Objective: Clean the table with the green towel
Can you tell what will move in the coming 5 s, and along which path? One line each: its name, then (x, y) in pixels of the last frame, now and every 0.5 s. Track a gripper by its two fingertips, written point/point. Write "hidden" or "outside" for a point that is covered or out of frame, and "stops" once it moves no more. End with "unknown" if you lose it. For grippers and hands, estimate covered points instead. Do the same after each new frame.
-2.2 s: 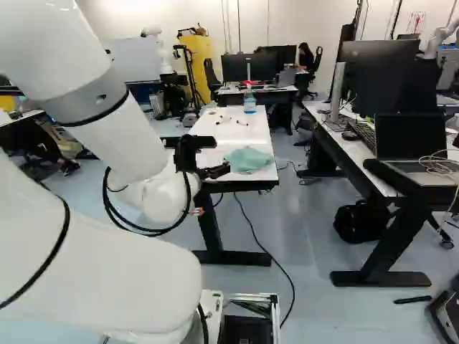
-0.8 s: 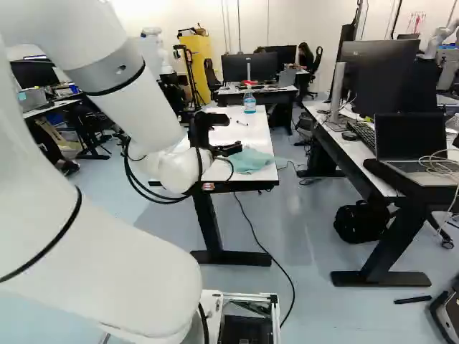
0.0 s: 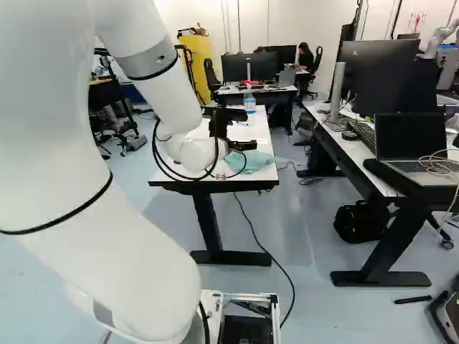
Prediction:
green towel: (249, 160) (249, 160) (249, 160) (249, 160) (249, 160) (249, 160) (249, 160) (248, 159) (248, 159) (245, 155) (242, 150)
robot's right gripper: (227, 140)/(256, 144) (233, 144)/(260, 149) (237, 150)/(264, 156) (237, 153)/(263, 160) (237, 153)/(263, 161) (236, 154)/(263, 161) (239, 155)/(261, 160) (250, 158)/(251, 158) (250, 155)/(251, 156) (249, 153)/(250, 153) (244, 146)/(245, 146)

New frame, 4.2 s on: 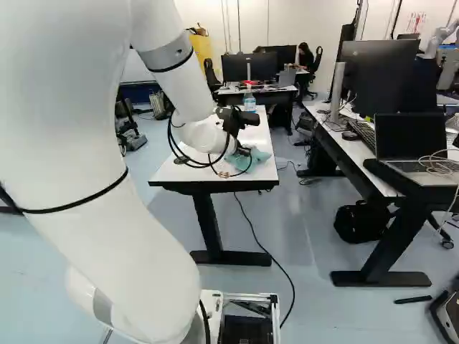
green towel: (247, 158) (244, 153) (240, 148) (237, 142) (233, 133) (230, 132) (231, 134) (233, 138) (234, 142) (233, 146) (232, 146)
robot's right gripper: (250, 153)/(251, 154) (247, 151)/(248, 152) (242, 142)/(243, 143) (238, 132)/(239, 133) (233, 124)/(234, 125) (231, 122)/(232, 122) (231, 125)/(233, 126) (234, 129)/(235, 129) (235, 135)/(236, 135) (235, 142)/(236, 142) (235, 142)/(236, 143)

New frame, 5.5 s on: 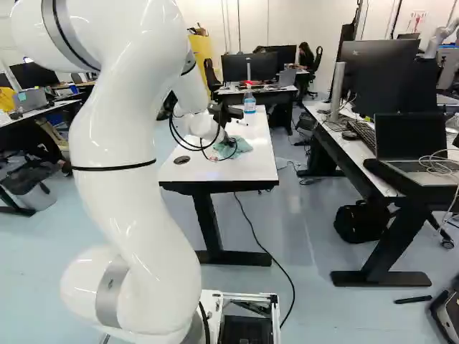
green towel: (232, 147) (232, 147) (229, 146) (226, 144) (222, 143) (214, 142) (208, 144) (207, 147) (211, 149) (218, 149) (221, 146)
robot's right gripper: (234, 146)/(235, 146) (234, 146)/(235, 146) (234, 146)/(235, 146) (230, 143)/(231, 143) (222, 141)/(223, 141) (214, 141)/(214, 141) (208, 143)/(209, 143) (207, 147)/(208, 147) (216, 148)/(217, 148) (225, 147)/(226, 148) (228, 143)/(229, 143)

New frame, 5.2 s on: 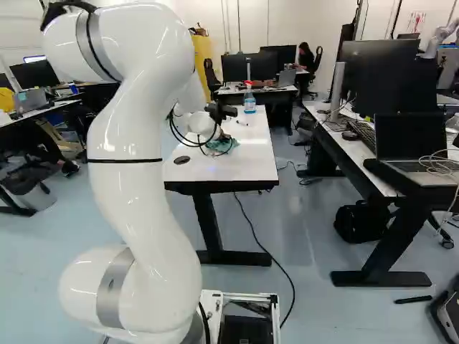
green towel: (222, 145) (220, 141) (214, 140) (207, 143) (204, 146) (209, 148) (213, 150) (217, 150) (220, 147) stops
robot's right gripper: (229, 142)/(230, 142) (226, 139)/(227, 139) (217, 139)/(218, 139) (210, 141)/(211, 142) (207, 145)/(208, 146) (210, 149)/(211, 149) (219, 150)/(220, 151) (227, 147)/(228, 148) (229, 143)/(230, 143) stops

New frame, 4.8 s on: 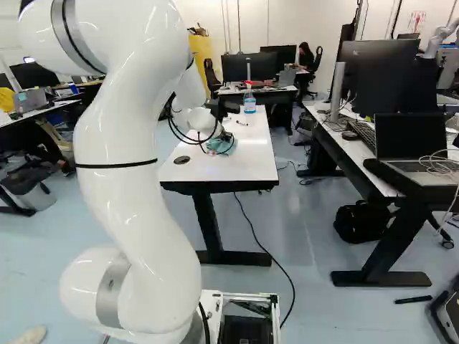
green towel: (221, 145) (220, 150) (219, 155) (218, 157) (217, 153) (216, 150) (214, 141) (214, 133) (212, 130) (208, 131) (209, 133)
robot's right gripper: (231, 140)/(232, 140) (229, 147)/(230, 147) (223, 154)/(224, 154) (219, 154)/(220, 154) (218, 151)/(219, 152) (217, 138)/(218, 138) (214, 127)/(215, 127) (214, 120)/(215, 121) (211, 118)/(212, 119) (207, 120)/(209, 120) (209, 123)/(210, 123)

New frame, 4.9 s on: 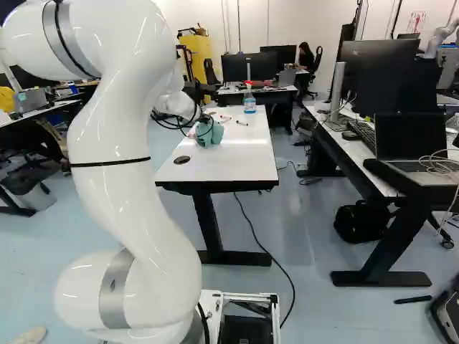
green towel: (209, 133) (209, 136) (209, 139) (209, 140) (208, 141) (208, 142) (208, 142) (207, 141) (204, 140) stops
robot's right gripper: (209, 122)/(210, 122) (209, 128)/(210, 128) (210, 134)/(211, 135) (211, 136)/(212, 136) (210, 139)/(211, 139) (210, 141)/(210, 142) (209, 142)/(210, 142) (209, 142)/(210, 142) (206, 139)/(206, 139) (199, 141)/(200, 141) (200, 145)/(201, 145)

